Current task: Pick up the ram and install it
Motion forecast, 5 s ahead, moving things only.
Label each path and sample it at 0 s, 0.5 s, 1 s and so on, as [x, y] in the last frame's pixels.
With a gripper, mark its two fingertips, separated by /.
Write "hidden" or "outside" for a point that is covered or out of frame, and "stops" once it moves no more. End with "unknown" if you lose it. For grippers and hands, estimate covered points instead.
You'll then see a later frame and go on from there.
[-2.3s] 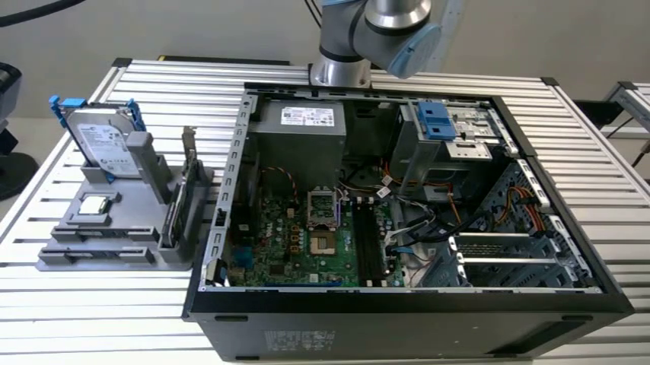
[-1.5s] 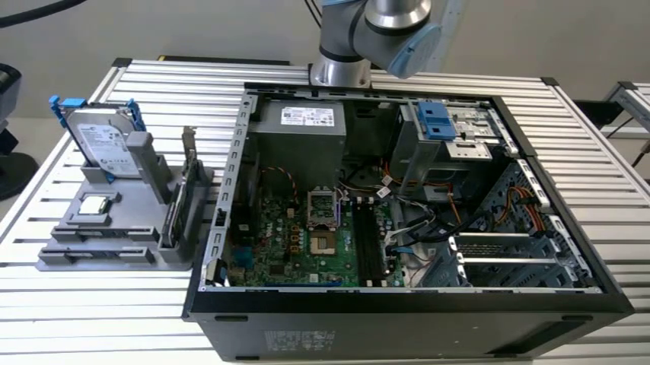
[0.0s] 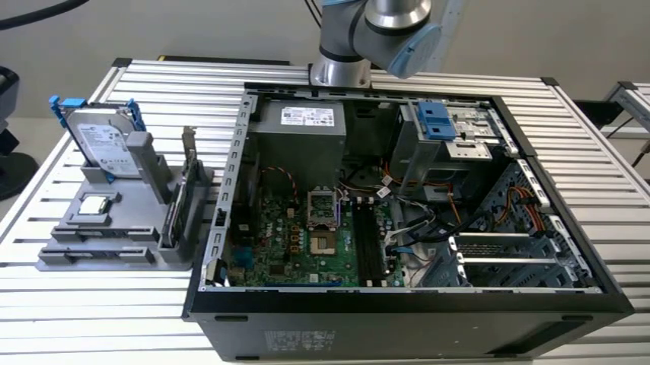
gripper: [4, 148]/[4, 148] [4, 148]/[4, 148] [4, 148]/[4, 148] [4, 148]/[4, 148] [5, 148]/[5, 148] [18, 147]/outside [36, 146]/outside [36, 146]/outside [36, 146]/outside [34, 149]/outside [31, 152]/outside

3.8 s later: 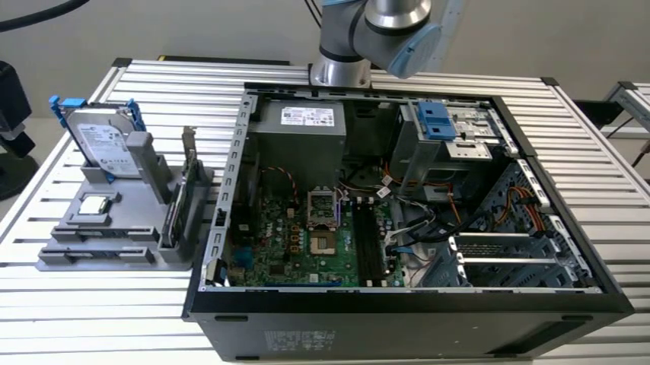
gripper: [36, 146]/outside [35, 148]/outside [33, 151]/outside [30, 153]/outside [27, 156]/outside [24, 158]/outside [21, 160]/outside [19, 162]/outside [16, 163]/outside [14, 165]/outside [10, 167]/outside

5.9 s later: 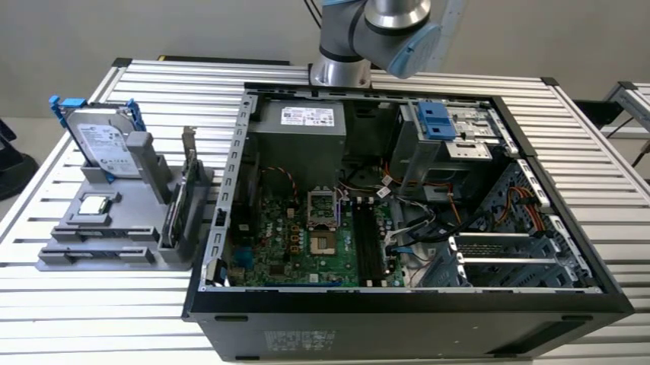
gripper: [6, 169]/outside [4, 170]/outside [2, 171]/outside outside outside outside outside outside/[2, 118] outside/[4, 118] outside/[6, 118] outside/[7, 118]

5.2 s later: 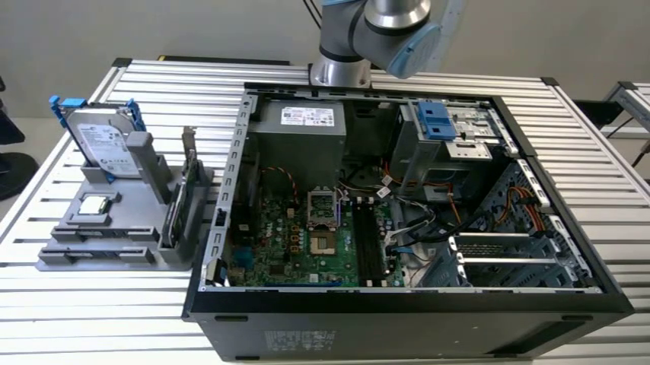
gripper: outside/[8, 118] outside/[10, 118] outside/[11, 119] outside/[13, 119] outside/[14, 119] outside/[15, 119] outside/[17, 119] outside/[18, 119] outside/[19, 120] outside/[20, 120] outside/[24, 123]

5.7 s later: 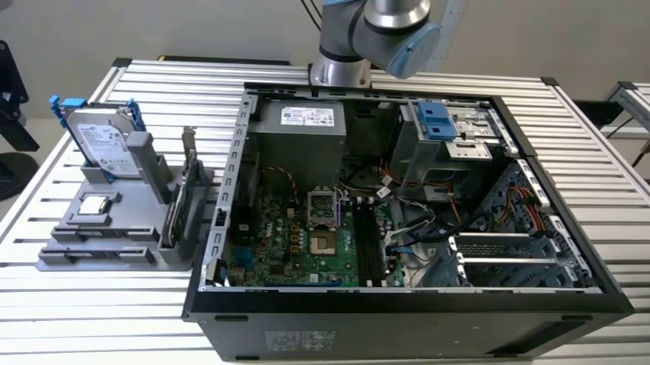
gripper: outside/[29, 126] outside/[31, 129] outside/[33, 131] outside/[33, 131] outside/[34, 133] outside/[36, 135] outside/[37, 137] outside/[38, 139] outside/[40, 141] stops

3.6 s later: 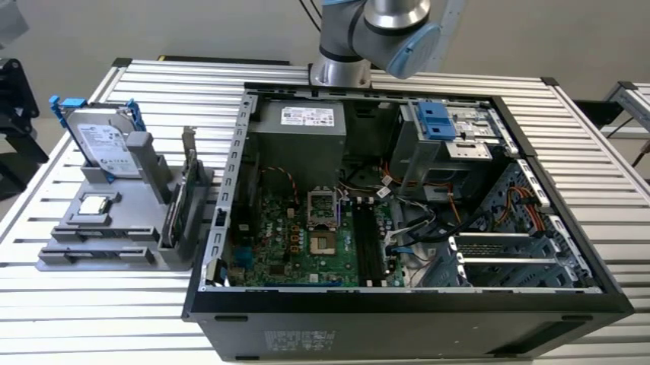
gripper: outside/[39, 139] outside/[40, 141] outside/[42, 143] outside/[43, 145] outside/[44, 146] outside/[45, 148] [0, 208]/[46, 148] [2, 209]/[47, 149] [3, 210]/[48, 151] stops

